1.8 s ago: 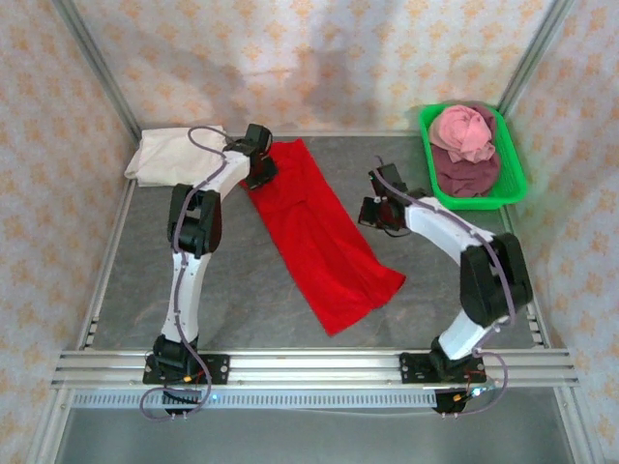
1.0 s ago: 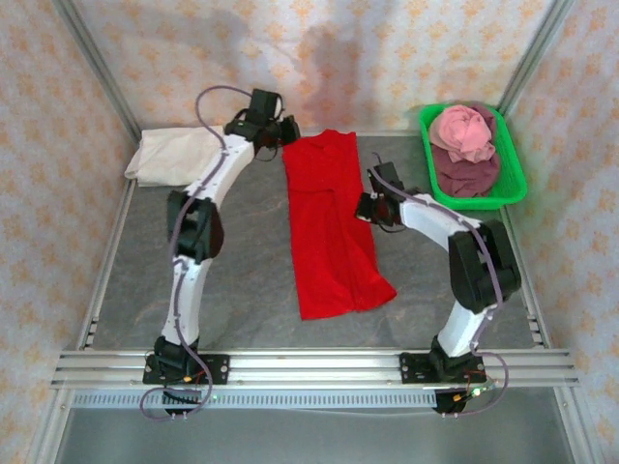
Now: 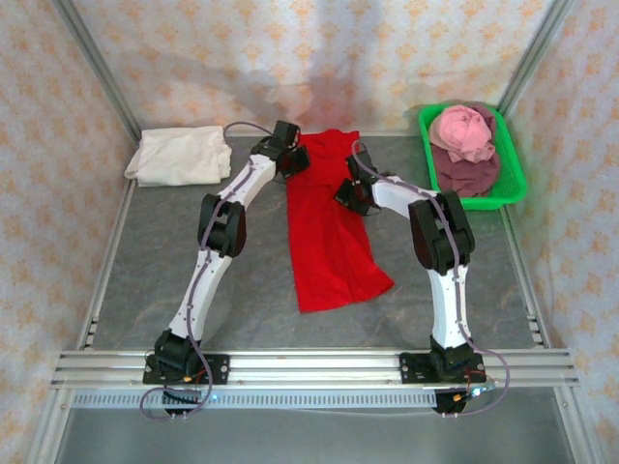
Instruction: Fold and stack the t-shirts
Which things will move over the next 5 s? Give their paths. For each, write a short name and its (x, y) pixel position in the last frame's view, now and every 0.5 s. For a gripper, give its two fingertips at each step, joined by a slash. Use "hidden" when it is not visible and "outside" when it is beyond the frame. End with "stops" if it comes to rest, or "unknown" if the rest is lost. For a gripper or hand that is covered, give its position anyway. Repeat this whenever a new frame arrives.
red t-shirt: (331, 221) (327, 226) (325, 230) (324, 230) (323, 224) (323, 221) (306, 218) (298, 218) (297, 218) (301, 218) (306, 218)
robot's left gripper: (304, 164)/(304, 164) (288, 155)/(289, 155) (297, 159)/(297, 158) (276, 183)/(277, 183) (275, 224)/(275, 224) (297, 222)/(297, 222) (283, 217)/(283, 217) (271, 226)/(271, 226) (281, 246)/(281, 246) (271, 258)/(271, 258) (286, 264)/(286, 264)
robot's right gripper: (343, 203)/(343, 203) (344, 213)/(344, 213) (349, 201)/(351, 202) (342, 189)/(342, 189) (334, 174)/(334, 174) (333, 172)/(336, 174) (356, 187)/(365, 190) (345, 221)/(353, 223) (327, 259)/(335, 260) (318, 237)/(319, 238) (334, 205)/(335, 205)

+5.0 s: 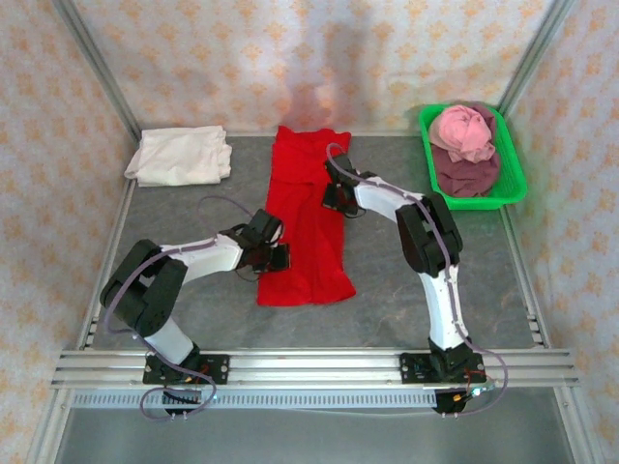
red t-shirt: (306, 218) (309, 218) (308, 218) (308, 218) (308, 218) (308, 218) (308, 217) (308, 215) (309, 209) (309, 198) (310, 190)
robot's left gripper: (286, 263)/(286, 263) (268, 247)/(269, 247) (259, 295)/(271, 291) (269, 298)/(271, 297) (271, 297)/(271, 297) (272, 296)/(272, 296) (270, 300)/(270, 300) (271, 305)/(271, 305) (271, 248)/(271, 248) (271, 199)/(271, 199) (276, 188)/(276, 188)
robot's right gripper: (334, 204)/(335, 205) (332, 199)/(336, 201) (332, 216)/(343, 220) (334, 222)/(344, 226) (344, 267)/(358, 274) (336, 283)/(344, 288) (343, 288)/(343, 288) (348, 295)/(348, 295) (347, 246)/(347, 246) (345, 204)/(346, 204) (345, 193)/(345, 193)

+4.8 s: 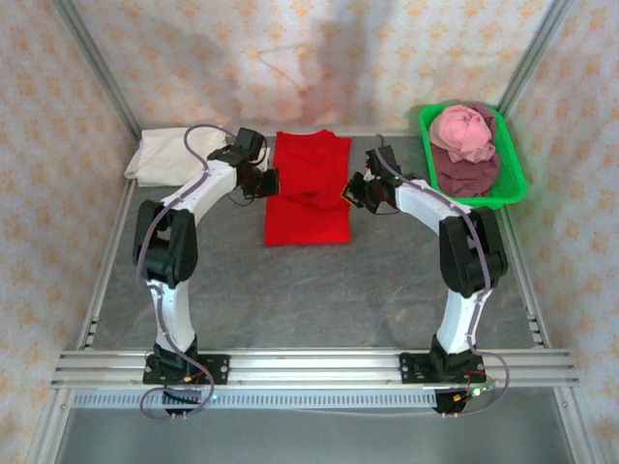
red t-shirt: (309, 190) (310, 189) (310, 189) (309, 195) (309, 210) stops
robot's left gripper: (275, 191)/(275, 191) (262, 171)/(273, 169) (277, 221)/(284, 220) (275, 232)/(282, 231) (259, 252)/(269, 248) (265, 273)/(277, 268) (269, 277)/(281, 273) (274, 275)/(274, 275) stops
robot's right gripper: (345, 196)/(345, 196) (352, 171)/(358, 176) (327, 213)/(327, 213) (331, 231)/(331, 231) (338, 241)/(342, 243) (341, 239)/(346, 242) (341, 240)/(347, 243) (350, 246)/(358, 251) (347, 257)/(356, 264) (346, 260)/(353, 266) (349, 258)/(349, 258)

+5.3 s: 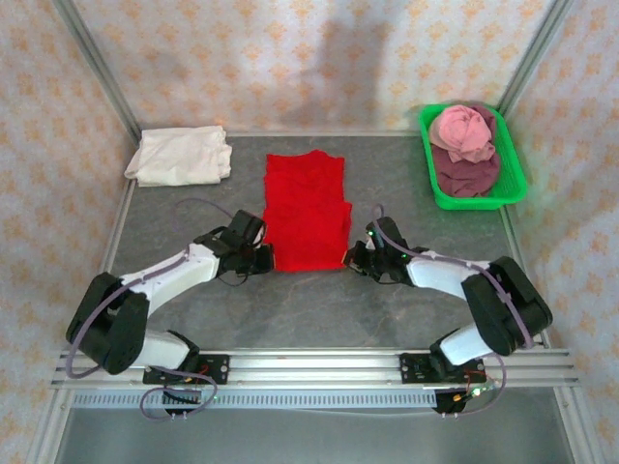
red t-shirt: (306, 213) (306, 239) (308, 224) (301, 207) (301, 208) (301, 208) (302, 203) (307, 192) (269, 157) (230, 143) (204, 135)
robot's left gripper: (271, 264)/(271, 264) (261, 289)/(261, 289) (265, 210)/(265, 210) (253, 176)/(257, 175) (244, 215)/(263, 208) (258, 229)/(278, 223) (273, 219)/(276, 218) (285, 198)/(287, 197) (247, 137)/(248, 138) (203, 125)/(204, 125) (180, 115)/(181, 115)
robot's right gripper: (345, 261)/(345, 261) (351, 285)/(351, 285) (352, 207)/(352, 207) (334, 170)/(337, 172) (337, 192)/(350, 198) (331, 201)/(342, 207) (328, 209)/(336, 214) (328, 206)/(338, 212) (325, 186)/(342, 195) (324, 200)/(341, 209) (328, 208)/(346, 217)

